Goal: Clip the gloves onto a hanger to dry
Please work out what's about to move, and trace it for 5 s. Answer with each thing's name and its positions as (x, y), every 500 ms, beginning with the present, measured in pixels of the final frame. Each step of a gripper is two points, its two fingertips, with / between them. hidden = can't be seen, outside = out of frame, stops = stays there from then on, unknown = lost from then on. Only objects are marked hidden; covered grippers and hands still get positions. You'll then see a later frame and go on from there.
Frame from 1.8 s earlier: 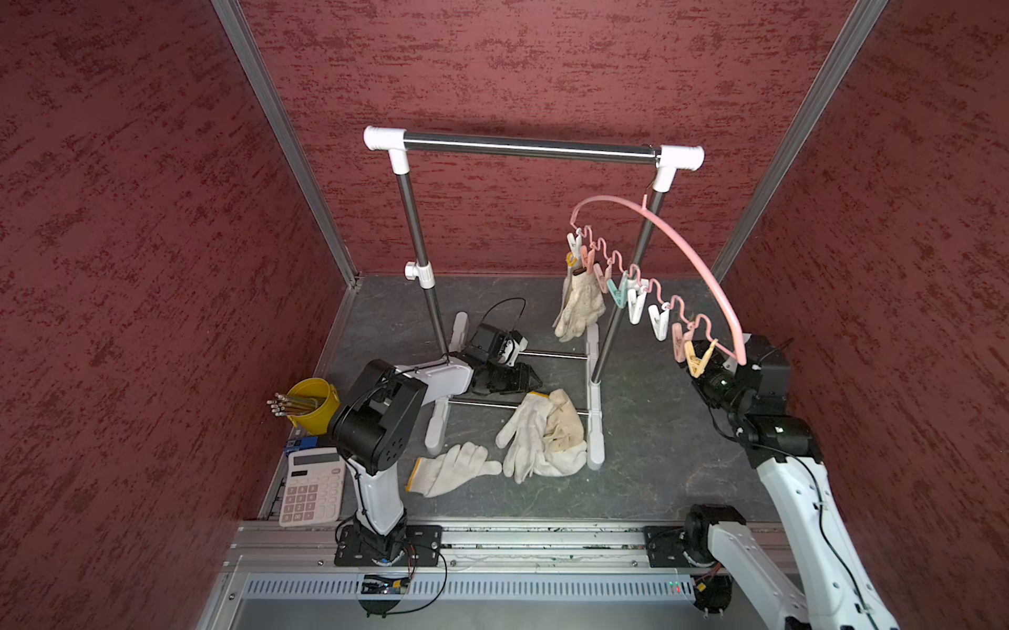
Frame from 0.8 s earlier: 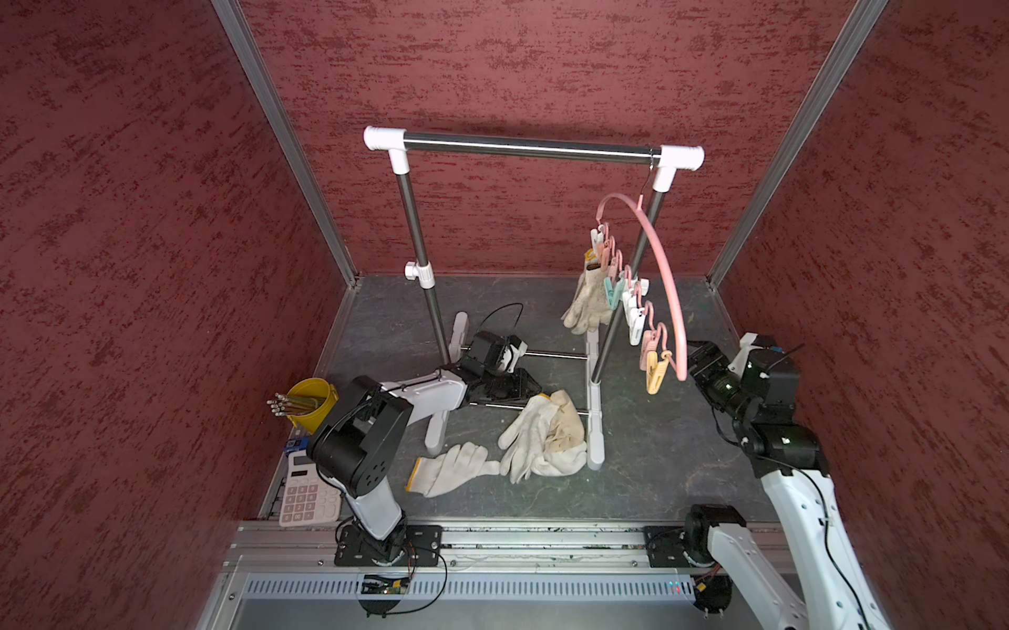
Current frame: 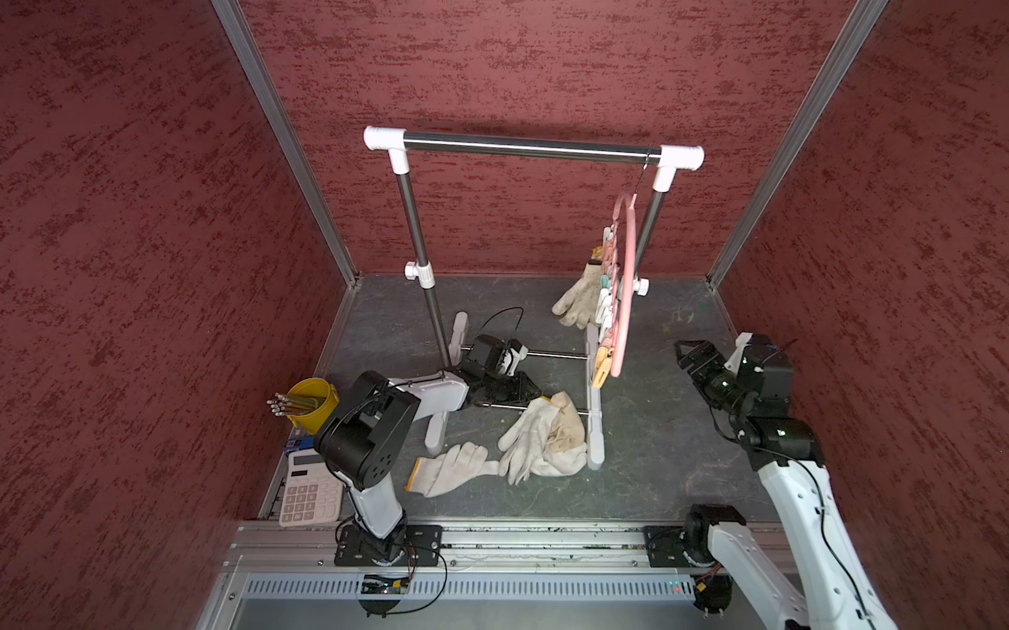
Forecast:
pink clip hanger: (616, 288) (615, 290) (598, 282) (592, 282) (585, 273) (592, 279) (588, 278) (590, 277) (585, 276) (592, 282) (591, 281)
white glove with yellow cuff: (528, 435) (528, 433) (530, 370) (553, 309) (587, 279) (598, 272) (602, 269) (601, 271) (581, 278) (561, 278) (534, 266)
beige work glove: (583, 296) (612, 298) (607, 298) (629, 306) (626, 305) (635, 311) (632, 307) (632, 310) (626, 308) (630, 309) (622, 306)
beige glove with yellow cuff: (579, 283) (599, 285) (596, 285) (644, 288) (645, 289) (653, 291) (650, 288) (652, 289) (643, 290) stops
left gripper: (544, 394)/(538, 400) (544, 392)/(539, 398) (541, 337)/(538, 343) (561, 268)/(558, 275) (600, 240)/(597, 246) (609, 232)/(606, 239) (612, 228)/(609, 235) (611, 232)/(608, 238) (591, 238)/(588, 245) (570, 237)/(566, 244) (538, 223)/(535, 229)
right gripper: (676, 342)/(678, 361) (678, 339)/(679, 358) (684, 331)/(686, 351) (679, 283)/(684, 305) (659, 260)/(670, 281) (652, 259)/(663, 279) stops

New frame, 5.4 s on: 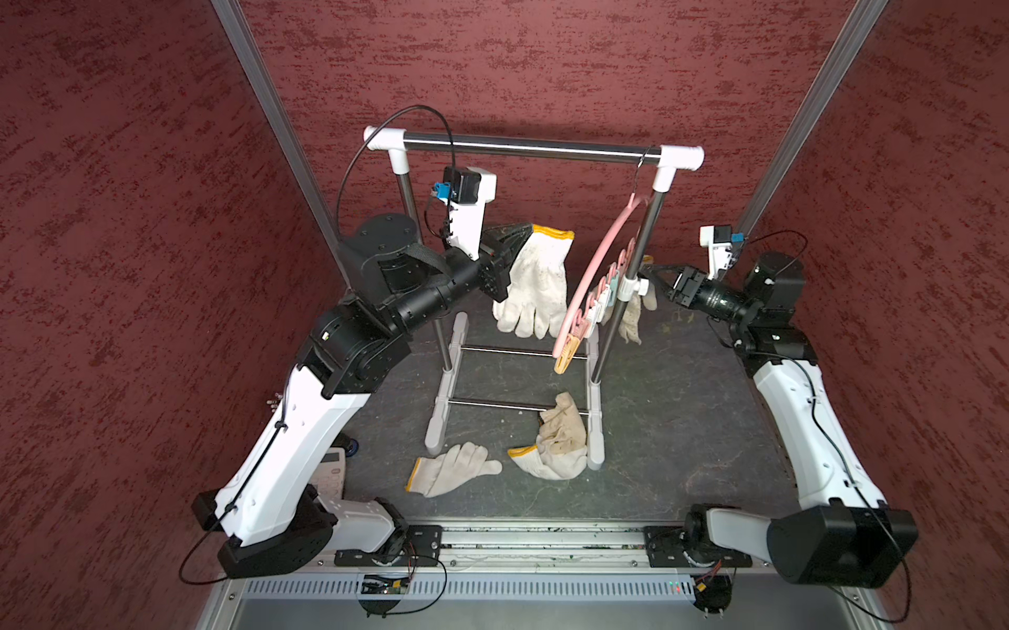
white glove with yellow cuff: (533, 280) (542, 297) (550, 313) (556, 318) (558, 318) (557, 320) (545, 351) (557, 365) (571, 356) (575, 349) (576, 347)
beige work glove: (631, 309) (628, 307) (626, 306) (618, 301) (618, 301) (624, 301) (611, 297) stops
beige glove with yellow cuff: (645, 287) (640, 286) (635, 285) (630, 283) (630, 282) (635, 283) (614, 281) (606, 280) stops
left gripper: (533, 227)/(530, 233) (545, 249)/(542, 255) (557, 271)/(553, 277) (564, 275)/(561, 281) (567, 274)/(564, 281) (568, 276)/(564, 282) (562, 309)/(560, 316) (573, 325)/(571, 331) (587, 317)/(586, 323) (592, 309)/(591, 316) (594, 308)/(592, 314)
right gripper: (646, 266)/(657, 283) (635, 284)/(643, 302) (623, 302)/(629, 320) (604, 297)/(605, 308) (604, 294)/(603, 308) (609, 290)/(605, 307) stops

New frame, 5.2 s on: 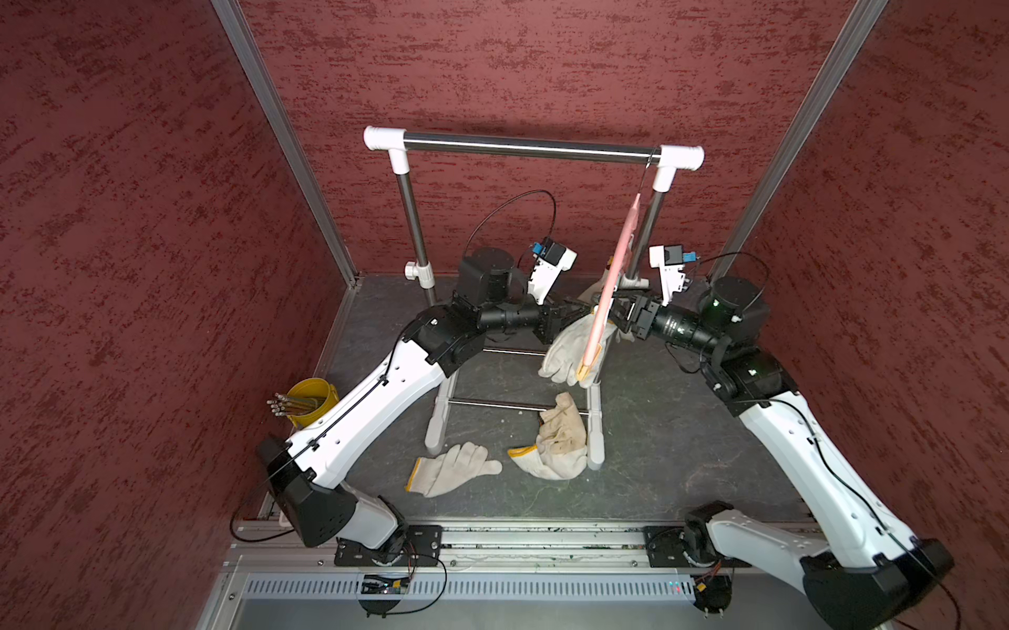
pink clip hanger: (610, 285) (673, 295) (668, 287) (631, 283) (603, 277) (585, 272) (599, 287) (610, 290) (627, 290) (641, 289) (647, 287)
white glove with yellow cuff: (577, 346) (631, 346) (629, 350) (601, 335) (588, 335) (579, 323) (604, 358) (588, 328) (601, 334) (610, 338) (609, 337)
beige work glove: (605, 298) (596, 317) (574, 328) (585, 272) (614, 286) (632, 293) (632, 313) (593, 285) (585, 293) (578, 297) (575, 290)
beige glove with yellow cuff: (605, 283) (588, 307) (549, 315) (574, 258) (619, 269) (653, 276) (645, 287) (590, 271) (577, 278) (565, 281) (555, 275)
left gripper: (594, 307)/(593, 313) (541, 302)/(530, 323) (530, 354)/(515, 378) (539, 367)/(527, 387) (547, 384)/(534, 400) (550, 405)/(536, 414) (542, 425)/(528, 444) (550, 425)/(541, 446) (545, 437)/(528, 447) (532, 449)/(507, 451) (482, 458)/(455, 464)
right gripper: (615, 293)/(610, 312) (703, 342)/(698, 359) (698, 326)/(692, 350) (700, 342)/(695, 369) (690, 359)/(687, 383) (681, 373)/(678, 394) (676, 370)/(675, 391) (675, 369)/(673, 391) (673, 372)/(671, 393) (669, 375)/(667, 395) (657, 373)/(657, 395)

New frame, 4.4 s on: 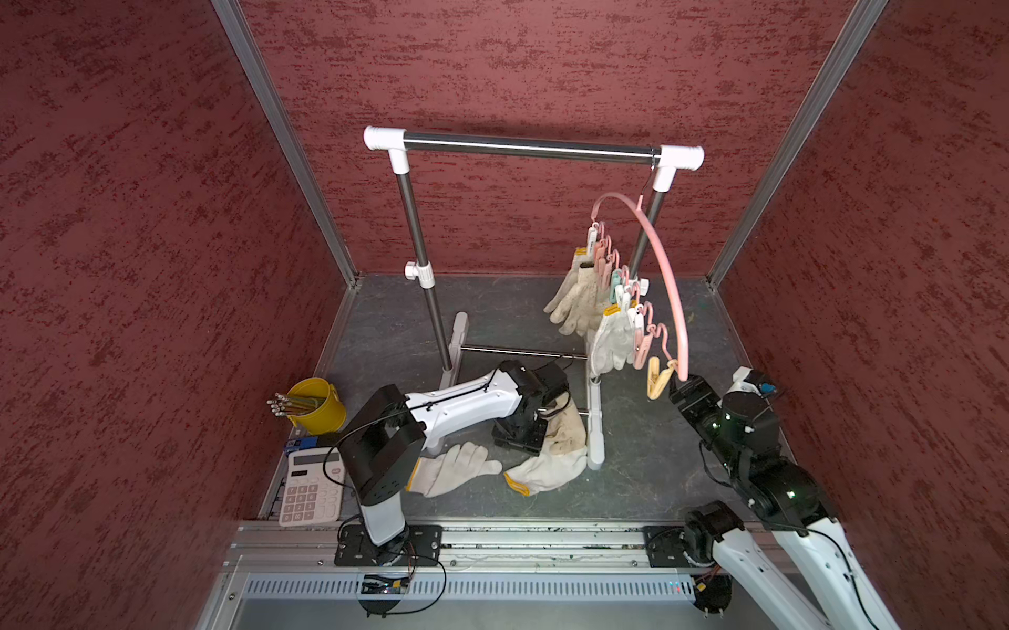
white glove with yellow cuff: (451, 469) (451, 469) (451, 469) (452, 469) (452, 466) (466, 445) (532, 395) (553, 380) (579, 383) (594, 351) (604, 342)
beige glove with yellow cuff: (568, 283) (557, 271) (550, 293) (544, 293) (541, 291) (542, 289) (549, 288) (552, 279) (557, 282) (563, 276) (567, 273)
left gripper: (541, 447)/(517, 449) (495, 455)/(467, 458) (429, 469)/(408, 487) (425, 479)/(408, 494) (423, 479)/(410, 490) (445, 433)/(438, 441) (528, 356)/(524, 363) (549, 351)/(545, 358) (580, 361)/(577, 367) (604, 328)/(601, 334) (609, 316)/(606, 322)
right gripper: (672, 375)/(668, 395) (659, 373)/(659, 395) (650, 372)/(650, 394) (643, 373)/(645, 395) (640, 370)/(642, 393) (639, 374)/(643, 396) (627, 399)/(638, 420) (640, 387)/(653, 409) (705, 326)/(703, 348) (714, 296)/(711, 317) (710, 313)/(706, 334)

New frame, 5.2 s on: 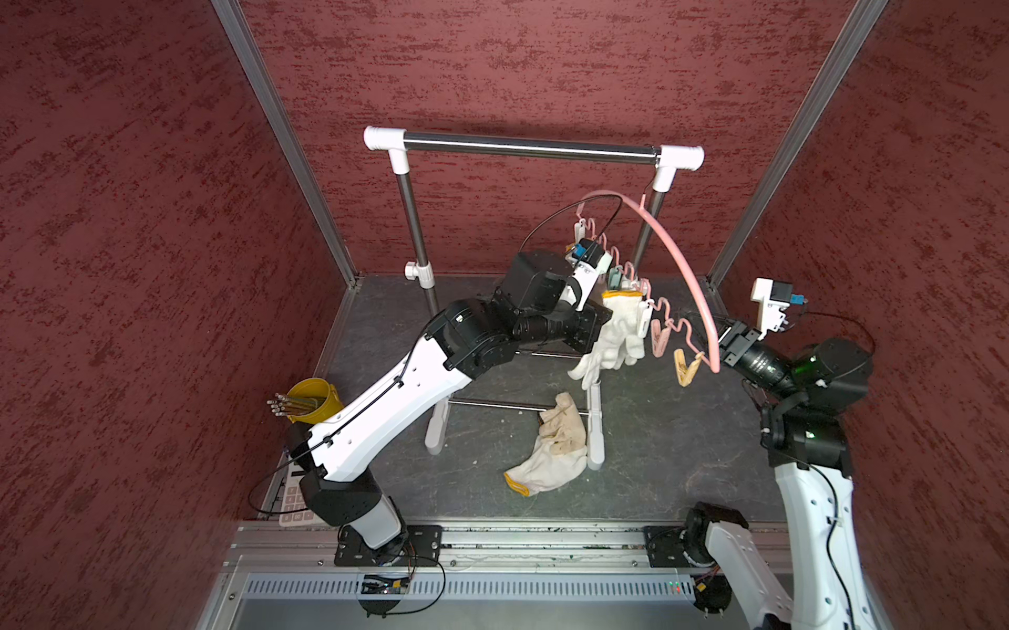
pink clip hanger: (648, 283) (643, 285) (639, 288) (633, 290) (622, 289) (611, 288) stops
white glove with yellow cuff: (629, 329) (626, 329) (618, 332) (612, 332) (610, 332) (609, 331) (608, 334) (601, 332) (608, 334) (603, 332) (596, 328)
white glove with yellow cuff: (609, 337) (605, 339) (597, 336) (593, 333) (593, 334) (593, 336) (591, 335) (587, 336) (586, 353) (581, 381) (591, 376)
beige work glove: hidden hidden hidden (601, 282) (610, 289) (621, 297) (625, 298) (611, 283) (621, 295) (618, 295) (601, 296)
beige glove with yellow cuff: (569, 272) (568, 272) hidden (594, 271) (611, 275) (629, 280) (637, 282) (613, 266) (629, 279) (629, 279) (609, 279)
left gripper: (612, 310)/(609, 317) (609, 310)/(605, 317) (600, 309)/(597, 315) (598, 306)/(595, 312) (598, 307)/(594, 313) (598, 308)/(594, 315) (597, 307)/(594, 313) (596, 306)/(593, 312) (589, 325)/(585, 331) (581, 355)/(578, 361) (592, 351)/(590, 357)
right gripper: (708, 321)/(703, 342) (676, 331)/(673, 350) (660, 334)/(658, 351) (649, 322)/(646, 342) (637, 316)/(635, 333) (624, 312)/(623, 326) (602, 310)/(604, 323) stops

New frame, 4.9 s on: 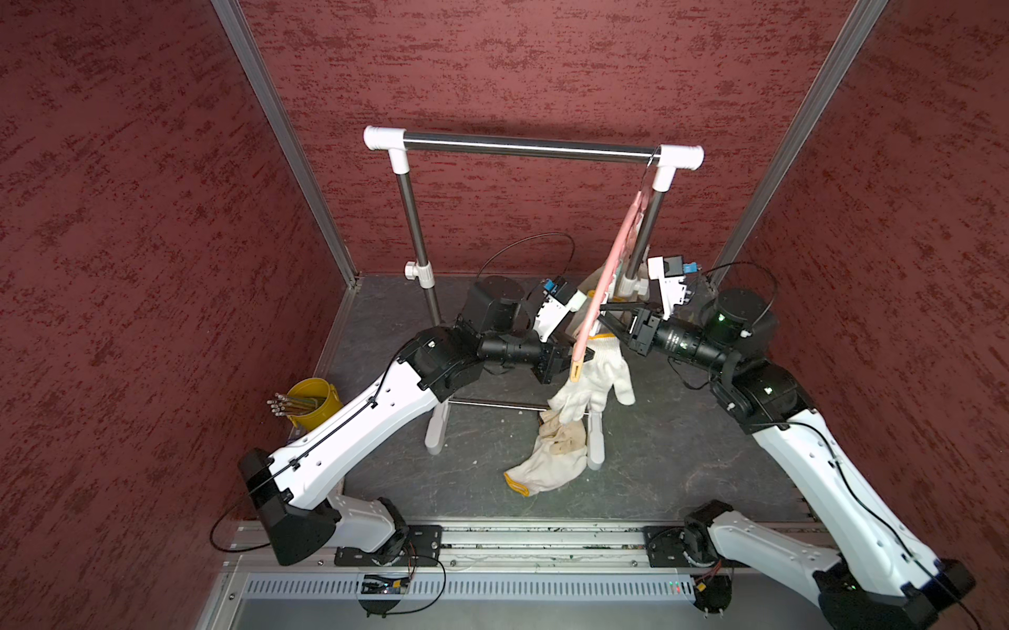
left gripper: (593, 351)/(591, 358) (589, 350)/(587, 357) (585, 350)/(583, 356) (574, 358)/(572, 364) stops

